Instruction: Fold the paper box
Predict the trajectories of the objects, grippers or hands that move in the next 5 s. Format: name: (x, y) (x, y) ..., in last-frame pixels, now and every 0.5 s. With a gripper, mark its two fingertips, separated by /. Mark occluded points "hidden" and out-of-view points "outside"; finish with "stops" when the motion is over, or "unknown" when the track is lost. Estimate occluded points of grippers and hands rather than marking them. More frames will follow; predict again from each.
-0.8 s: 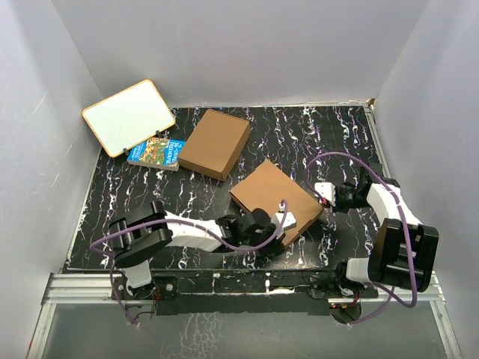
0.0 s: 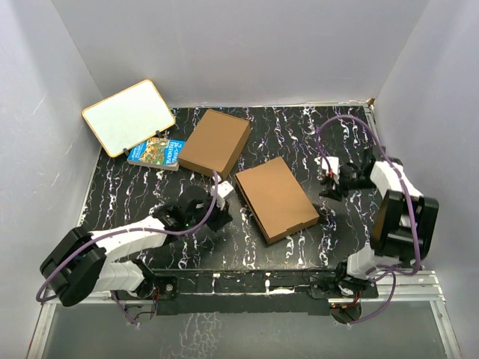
brown cardboard box: (277, 200) (277, 200) (273, 199) (274, 201) (274, 201) (275, 201) (277, 200) (279, 199) (279, 198) (276, 197) (256, 183)
robot's left gripper: (231, 217)/(233, 219) (235, 190)/(237, 192) (237, 185)/(239, 187) (216, 190)/(233, 202) (223, 201)/(237, 198) (224, 210)/(239, 202) (235, 213)/(247, 202) (247, 208)/(258, 197) (255, 201)/(262, 193) (253, 198)/(261, 193) (232, 183)/(245, 183)
robot's right gripper: (319, 194)/(320, 184) (297, 181)/(295, 173) (291, 177)/(290, 169) (302, 177)/(312, 159) (295, 184)/(303, 182) (295, 189)/(299, 191) (298, 189)/(300, 191) (300, 189)/(301, 190) (300, 188)/(301, 190) (301, 187)/(306, 190) (310, 177)/(317, 175)

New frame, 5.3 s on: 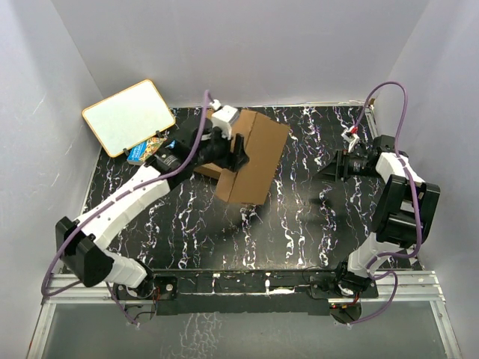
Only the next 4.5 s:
brown cardboard box: (251, 157) (265, 173) (274, 189) (274, 196) (274, 197) (286, 194) (291, 192) stops
robot's left gripper: (234, 152)/(249, 159) (274, 165)/(279, 182) (279, 181)/(279, 208) (281, 208)/(288, 236) (224, 202)/(238, 204) (247, 203)/(255, 200) (236, 182)/(253, 183) (184, 112)/(211, 116) (179, 112)/(208, 116) (181, 117)/(210, 121)
robot's right gripper: (313, 176)/(319, 174) (323, 174)/(331, 173) (327, 173)/(334, 173) (327, 173)/(334, 173) (323, 175)/(330, 171) (322, 176)/(330, 172) (332, 160)/(346, 149) (349, 109)/(374, 92) (356, 98)/(382, 91) (356, 102)/(384, 95)

